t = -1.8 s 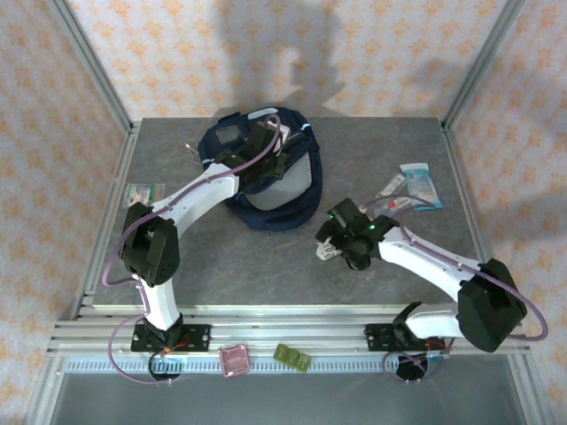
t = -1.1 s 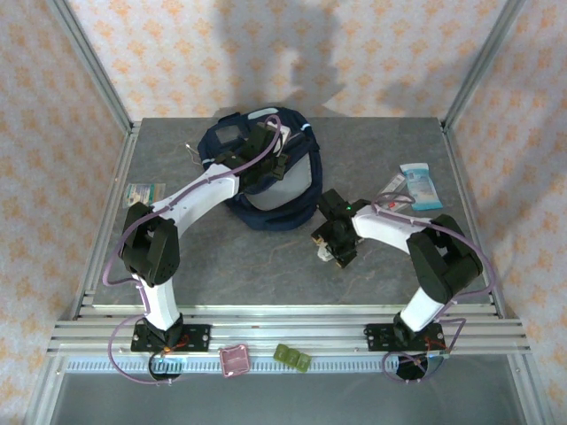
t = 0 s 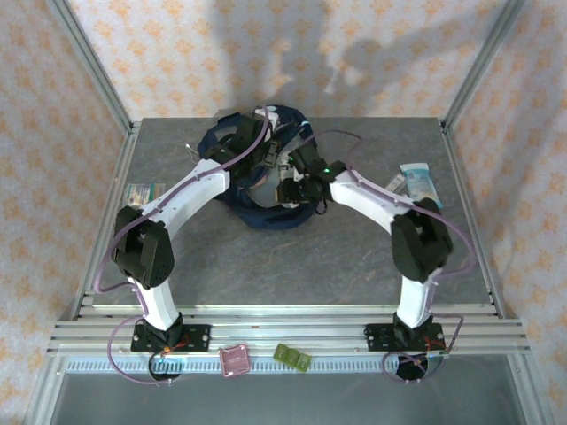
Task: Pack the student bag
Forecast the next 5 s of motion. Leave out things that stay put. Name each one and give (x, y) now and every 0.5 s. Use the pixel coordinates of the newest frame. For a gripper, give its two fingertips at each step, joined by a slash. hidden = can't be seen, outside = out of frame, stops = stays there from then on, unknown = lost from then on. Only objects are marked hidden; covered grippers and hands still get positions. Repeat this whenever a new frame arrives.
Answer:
navy blue backpack: (263, 167) (262, 167) (262, 167) (262, 166) (263, 167) (270, 172) (275, 176) (275, 176) (275, 176) (278, 174) (282, 174)
small white patterned bundle: (290, 198) (282, 188) hidden hidden hidden hidden hidden hidden hidden hidden hidden
left gripper: (271, 167)/(266, 166) (270, 166)/(265, 165) (273, 173)/(268, 171) (277, 180)/(271, 178) (282, 185)/(277, 185) (297, 183)/(292, 193) (299, 186)/(297, 205) (263, 206)/(268, 222) (266, 204)/(271, 219) (270, 197)/(275, 207) (276, 195)/(279, 201)
right gripper: (279, 192)/(287, 204) (273, 177)/(280, 187) (280, 177)/(286, 187) (286, 178)/(293, 187) (295, 181)/(300, 191) (312, 197)/(313, 208) (323, 209)/(322, 223) (315, 210)/(315, 225) (315, 210)/(315, 225) (296, 214)/(296, 229) (283, 213)/(283, 227)

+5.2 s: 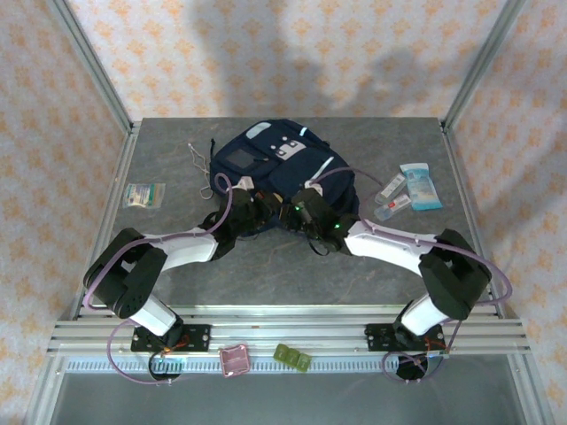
right gripper: (283, 211)/(283, 225) (280, 211)/(282, 224) (283, 213)/(284, 226) (286, 216)/(288, 227) (293, 220)/(296, 230) (288, 219)/(291, 229) (289, 217)/(292, 228) (306, 210)/(307, 225) (298, 210)/(301, 225) (294, 212)/(298, 225) (302, 217)/(305, 228)

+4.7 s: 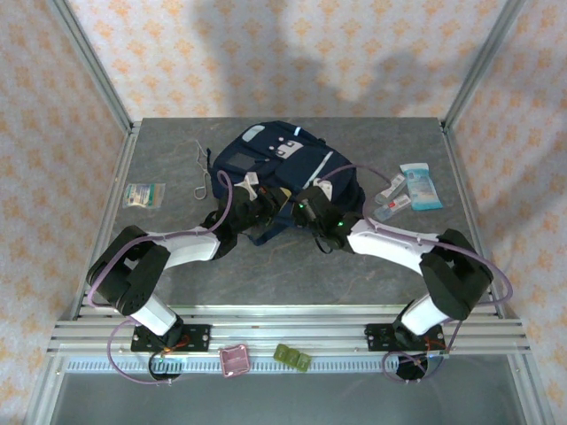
left gripper: (287, 189)/(290, 195) (283, 194)/(286, 200) (280, 199)/(282, 205) (273, 196)/(276, 204) (266, 191)/(269, 201) (269, 199)/(273, 208) (275, 210)/(279, 218) (278, 210)/(281, 217) (247, 193)/(249, 207) (252, 218)/(258, 231) (251, 212)/(257, 225)
right gripper: (294, 212)/(298, 226) (307, 220)/(310, 229) (320, 227)/(323, 232) (305, 235)/(307, 240) (283, 243)/(284, 248) (291, 240)/(292, 245) (307, 234)/(308, 239) (312, 235)/(313, 240) (268, 234)/(269, 241) (263, 231)/(265, 238) (290, 230)/(291, 236)

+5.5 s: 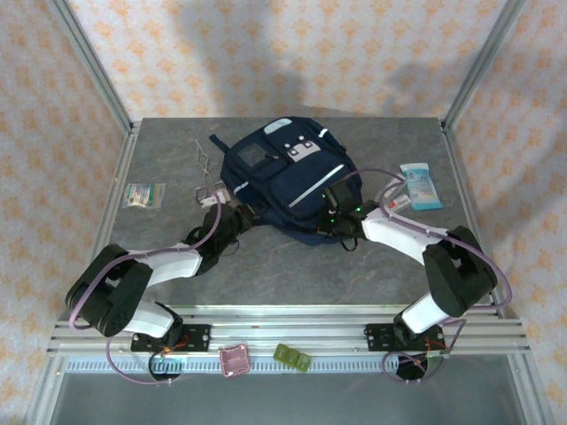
left gripper: (250, 206)/(255, 218) (284, 206)/(287, 218) (286, 208)/(289, 215) (271, 200)/(274, 207) (254, 190)/(257, 199) (258, 203)/(262, 218) (265, 205)/(268, 222) (262, 208)/(265, 217) (259, 205)/(262, 213) (257, 200)/(260, 209) (253, 195)/(258, 205)
right gripper: (318, 228)/(320, 234) (313, 231)/(314, 236) (312, 231)/(314, 236) (301, 235)/(303, 240) (289, 239)/(290, 245) (274, 233)/(275, 240) (268, 229)/(270, 237) (280, 229)/(282, 236) (291, 227)/(293, 234) (302, 225)/(304, 231) (310, 223)/(311, 229)

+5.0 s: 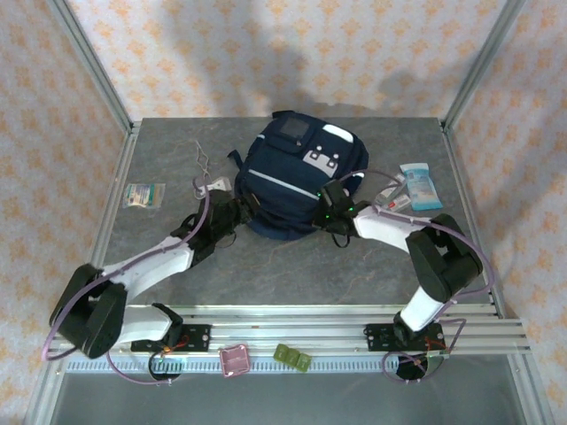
navy blue backpack: (299, 174) (286, 174) (286, 174) (289, 175) (292, 176) (294, 181) (295, 186) stops
left gripper: (254, 196)/(259, 205) (251, 208)/(253, 222) (262, 209)/(265, 223) (257, 208)/(259, 220) (251, 208)/(253, 216) (248, 195)/(246, 210) (244, 178)/(230, 197) (246, 186)/(220, 194) (258, 195)/(244, 204) (265, 194)/(267, 208) (274, 194)/(273, 214)
right gripper: (313, 222)/(315, 228) (270, 224)/(272, 230) (269, 224)/(271, 230) (280, 224)/(281, 230) (290, 223)/(292, 229) (289, 214)/(291, 222) (284, 192)/(284, 206) (290, 182)/(292, 195) (286, 182)/(297, 196) (287, 180)/(300, 194) (289, 178)/(302, 190)

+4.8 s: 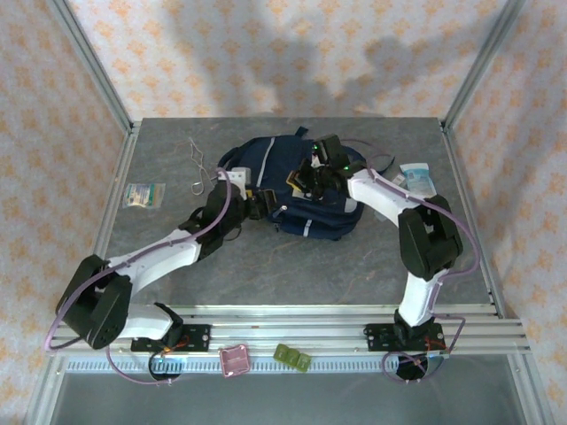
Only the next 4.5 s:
left gripper: (274, 192)/(274, 211) (275, 197)/(273, 220) (277, 197)/(273, 220) (273, 208)/(269, 221) (263, 215)/(259, 220) (251, 214)/(246, 219) (255, 229)/(251, 234) (271, 242)/(265, 246) (280, 243)/(272, 246) (283, 243)/(276, 246)
right gripper: (289, 178)/(301, 190) (290, 178)/(302, 190) (290, 178)/(302, 190) (291, 178)/(303, 190) (292, 179)/(305, 191) (293, 182)/(307, 193) (295, 177)/(309, 186) (300, 182)/(315, 195) (297, 200)/(315, 217) (288, 205)/(301, 217)

